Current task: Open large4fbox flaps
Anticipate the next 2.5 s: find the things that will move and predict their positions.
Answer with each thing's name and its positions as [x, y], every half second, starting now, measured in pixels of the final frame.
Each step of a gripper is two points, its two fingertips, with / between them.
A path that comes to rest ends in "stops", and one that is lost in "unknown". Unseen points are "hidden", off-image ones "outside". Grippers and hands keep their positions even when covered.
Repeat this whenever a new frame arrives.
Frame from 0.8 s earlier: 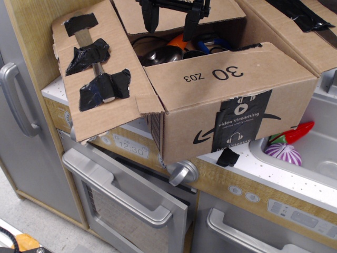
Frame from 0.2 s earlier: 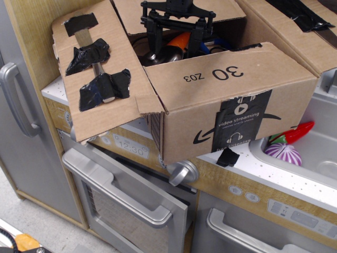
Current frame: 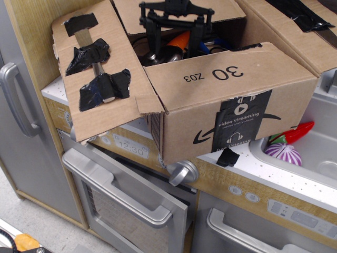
cardboard box flap printed 30 Z03: [225, 74] [227, 67] [231, 59] [245, 53] [254, 90] [260, 124]
black robot gripper: [155, 55]/[191, 60] [156, 64]/[197, 61] [167, 62]/[214, 54] [200, 52]/[253, 43] [232, 82]/[285, 78] [243, 121]/[294, 124]

